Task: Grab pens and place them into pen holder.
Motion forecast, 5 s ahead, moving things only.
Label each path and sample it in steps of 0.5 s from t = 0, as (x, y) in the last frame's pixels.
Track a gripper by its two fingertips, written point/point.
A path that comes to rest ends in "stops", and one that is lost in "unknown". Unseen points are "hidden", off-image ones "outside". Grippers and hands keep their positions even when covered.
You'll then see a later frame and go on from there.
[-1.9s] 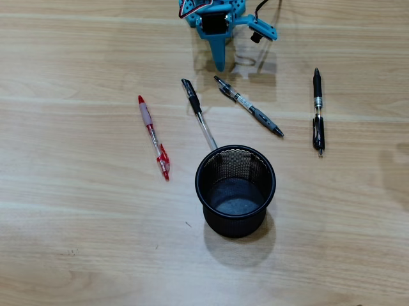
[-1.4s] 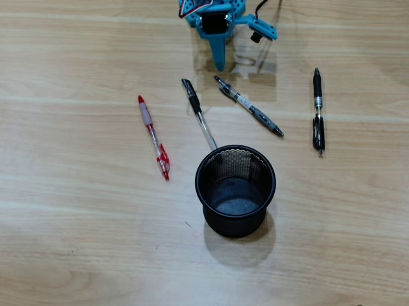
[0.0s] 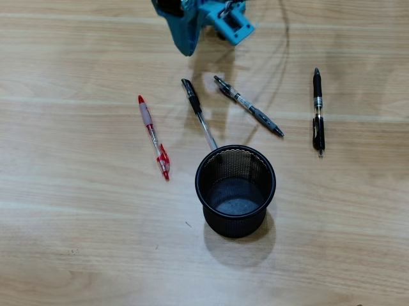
red pen: (154, 138) (154, 138) (154, 138) (150, 124) (143, 101) (137, 78) (196, 58) (245, 104) (255, 158) (242, 188) (234, 200)
blue robot gripper: (187, 55)/(191, 53) (165, 89)/(178, 83) (142, 123)/(165, 113) (132, 124)/(156, 115) (130, 104)/(151, 98) (129, 84)/(145, 81) (187, 67)/(204, 65) (236, 114)/(254, 112) (247, 167)/(264, 164) (237, 171)/(256, 168) (215, 104)/(227, 104)

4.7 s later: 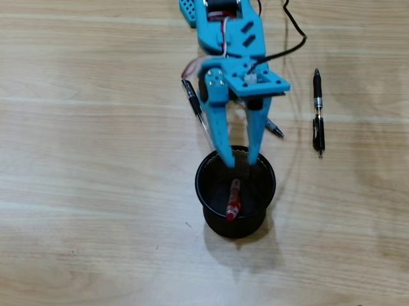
clear pen with black cap: (203, 119) (203, 119) (203, 119) (204, 119) (205, 118) (206, 118) (200, 107) (193, 96) (167, 20) (209, 56) (230, 111)
blue robot gripper: (231, 167)/(252, 164) (204, 61)/(210, 64) (208, 86)/(213, 85) (205, 96)/(212, 94) (202, 106)/(212, 102) (199, 115)/(212, 111) (192, 101)/(204, 98) (185, 87)/(196, 85) outside (210, 87)/(228, 87) (217, 114)/(238, 113)

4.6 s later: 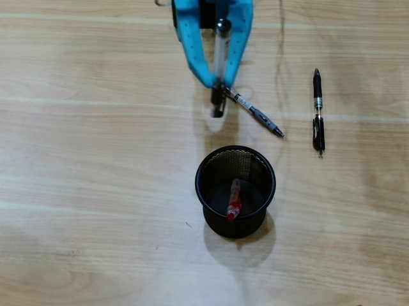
red pen: (234, 200) (234, 200) (231, 199) (223, 196) stops
clear pen with black cap: (220, 69) (232, 122) (240, 173) (235, 204) stops
blue robot gripper: (210, 87)/(228, 87) (219, 121)/(240, 119) (226, 149)/(250, 145) (229, 129)/(247, 127) (233, 95)/(238, 95) (236, 91)/(241, 88) (246, 97)/(255, 89) (241, 106)/(258, 92) (239, 111)/(260, 96) (241, 113)/(262, 98) (243, 114)/(263, 99)

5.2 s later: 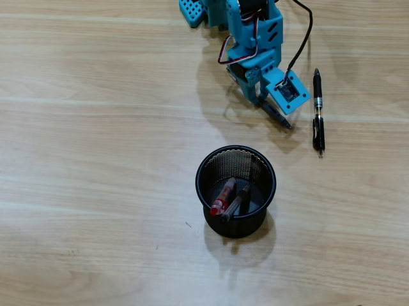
pen with grey grip: (259, 98) (262, 101) (259, 34) (260, 102) (254, 152) (247, 187) (252, 194) stops
blue robot gripper: (256, 105)/(264, 98) (257, 106)/(267, 100) (256, 36)/(272, 33) (252, 110)/(269, 107) (236, 143)/(259, 140) (219, 156)/(248, 153) (258, 102)/(267, 102) (303, 56)/(310, 56) (327, 64)/(337, 62) (317, 73)/(337, 70) (307, 83)/(337, 78)

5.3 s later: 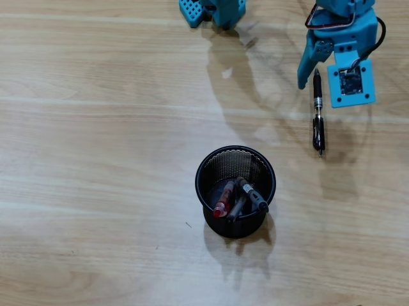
black retractable pen: (319, 112) (319, 112) (319, 112) (323, 111) (329, 110) (296, 84) (254, 51) (239, 75) (231, 113) (224, 177) (211, 187)
blue robot gripper: (301, 89)/(337, 83) (297, 102)/(333, 98) (299, 109)/(334, 105) (307, 109)/(334, 105) (319, 107)/(334, 105) (286, 87)/(301, 84) (241, 61)/(260, 59) (229, 87)/(247, 84) (224, 125)/(241, 123) (207, 152)/(236, 147) (214, 139)/(229, 140)

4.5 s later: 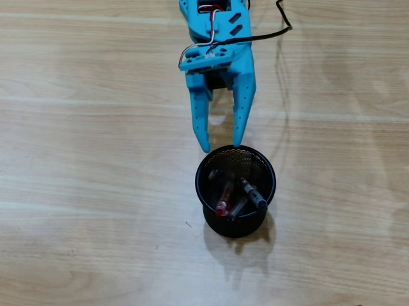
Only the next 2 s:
black retractable pen: (224, 177) (211, 187) stops
blue robot gripper: (207, 152)/(236, 147) (214, 139)/(229, 140) (211, 96)/(217, 98) (209, 87)/(211, 85) (208, 83)/(210, 80)

